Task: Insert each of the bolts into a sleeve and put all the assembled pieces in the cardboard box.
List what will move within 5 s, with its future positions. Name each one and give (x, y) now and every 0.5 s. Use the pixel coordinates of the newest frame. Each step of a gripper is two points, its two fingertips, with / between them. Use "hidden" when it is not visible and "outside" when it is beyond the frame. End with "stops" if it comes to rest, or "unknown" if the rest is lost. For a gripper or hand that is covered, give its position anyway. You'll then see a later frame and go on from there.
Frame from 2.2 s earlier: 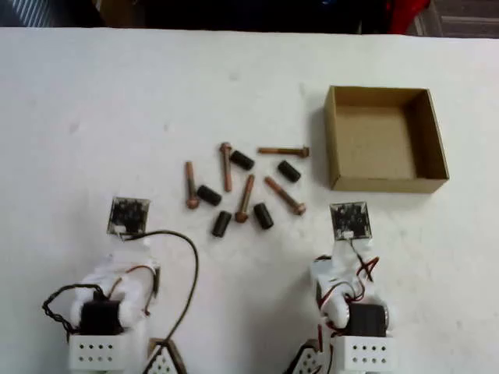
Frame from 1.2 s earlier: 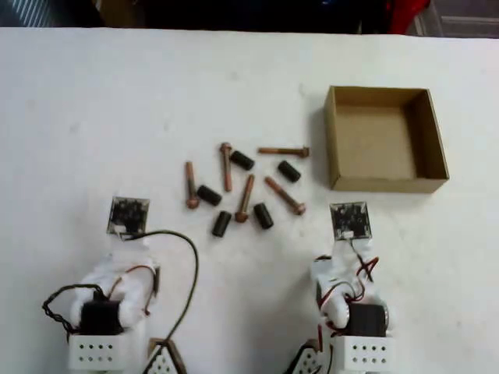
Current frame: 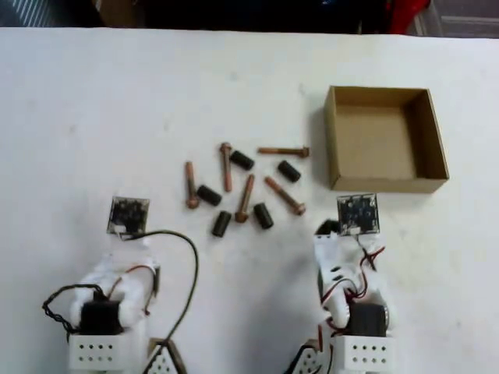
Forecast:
right gripper: (330, 221)/(336, 221) (342, 220)/(347, 217) (344, 219)/(349, 216) (341, 214)/(348, 210) (308, 204)/(318, 196) (278, 198)/(294, 188) (264, 207)/(285, 192) (260, 207)/(280, 192) (259, 211)/(280, 197) (256, 218)/(278, 205) (251, 220)/(273, 208)

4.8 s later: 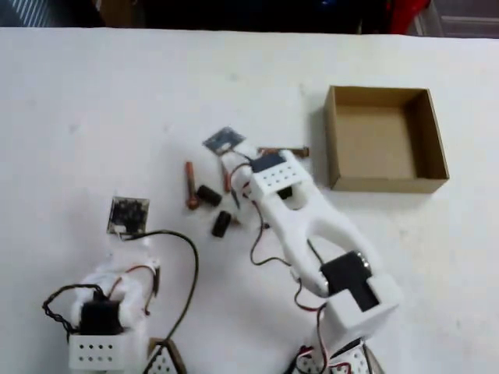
right gripper: (249, 221)/(271, 207) (253, 220)/(274, 208) (259, 218)/(276, 208) (261, 217)/(274, 209) (263, 212)/(276, 204) (271, 195)/(286, 185) (280, 198)/(295, 188) (279, 211)/(294, 201) (273, 219)/(287, 210) (271, 225)/(285, 215) (273, 228)/(287, 219)

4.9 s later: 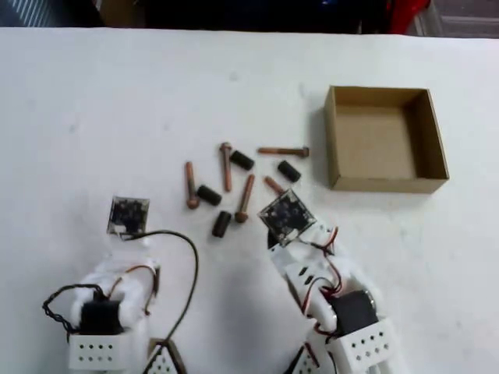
left gripper: (131, 263)/(136, 263) (128, 242)/(133, 243) (116, 206)/(121, 208) (113, 193)/(118, 195) (137, 177)/(150, 181) (166, 159)/(191, 164) (192, 146)/(224, 153) (197, 156)/(220, 162) (183, 165)/(204, 170) (171, 180)/(189, 184) (165, 179)/(184, 183)
right gripper: (271, 229)/(285, 220) (284, 225)/(298, 216) (300, 220)/(316, 213) (307, 218)/(323, 212) stops

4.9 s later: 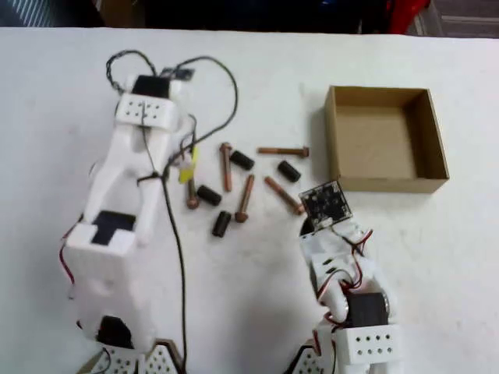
copper-coloured bolt: (191, 186) (191, 186) (191, 186) (191, 186) (191, 186) (191, 186) (189, 186) (189, 185) hidden (170, 189) (171, 198)
black sleeve: (209, 196) (209, 196) (209, 197) (208, 198) (208, 198) (209, 200) (207, 203) (206, 206) stops
left gripper: (164, 178)/(182, 183) (170, 181)/(188, 185) (177, 185)/(193, 188) (182, 189)/(196, 192) (182, 189)/(197, 192) (183, 188)/(196, 192) (183, 187)/(194, 193) (177, 181)/(186, 188) (167, 176)/(171, 183) (165, 185)/(164, 194) (167, 193)/(165, 203)

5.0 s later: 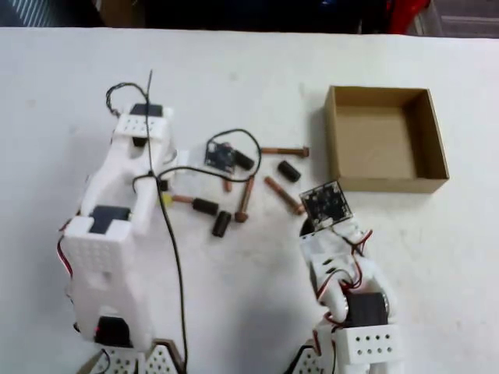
copper-coloured bolt: (171, 198) (171, 198) (170, 190) (173, 189) (172, 185) (172, 189) (172, 189) (172, 189) (172, 189) (171, 195) (166, 195)
left gripper: (167, 193)/(165, 203) (166, 193)/(165, 203) (165, 185)/(165, 195) (166, 185)/(166, 194) (159, 153)/(166, 164) (152, 157)/(182, 157) (157, 173)/(174, 185) (152, 171)/(166, 183) (146, 168)/(159, 181) (147, 180)/(158, 192) (148, 183)/(158, 192)

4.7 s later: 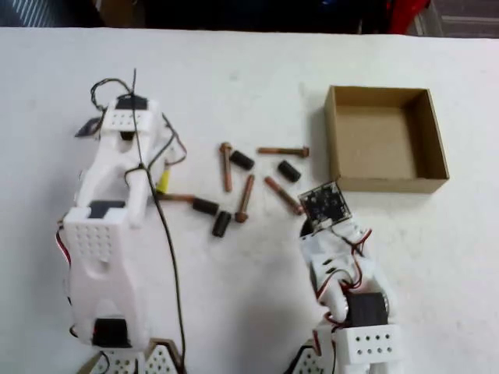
black sleeve: hidden hidden hidden hidden hidden hidden hidden (256, 206) (248, 204) (244, 201) (251, 195)
copper-coloured bolt: (171, 197) (162, 193) (154, 189) hidden hidden hidden hidden hidden hidden (135, 154) (149, 143)
left gripper: (148, 185)/(158, 196) (148, 181)/(158, 189) (148, 178)/(158, 181) (156, 174)/(165, 177) (165, 169)/(174, 174) (176, 154)/(184, 160) (155, 164)/(163, 170) (132, 168)/(140, 172) (129, 159)/(139, 162) (129, 149)/(141, 152) (143, 136)/(156, 139)
right gripper: (308, 217)/(324, 212) (308, 217)/(324, 212) (308, 217)/(324, 212) (308, 217)/(324, 212) (308, 217)/(324, 212) (298, 223)/(313, 216) (266, 227)/(280, 217) (244, 203)/(257, 192) (237, 202)/(252, 191) (233, 200)/(250, 188) (240, 192)/(259, 183)

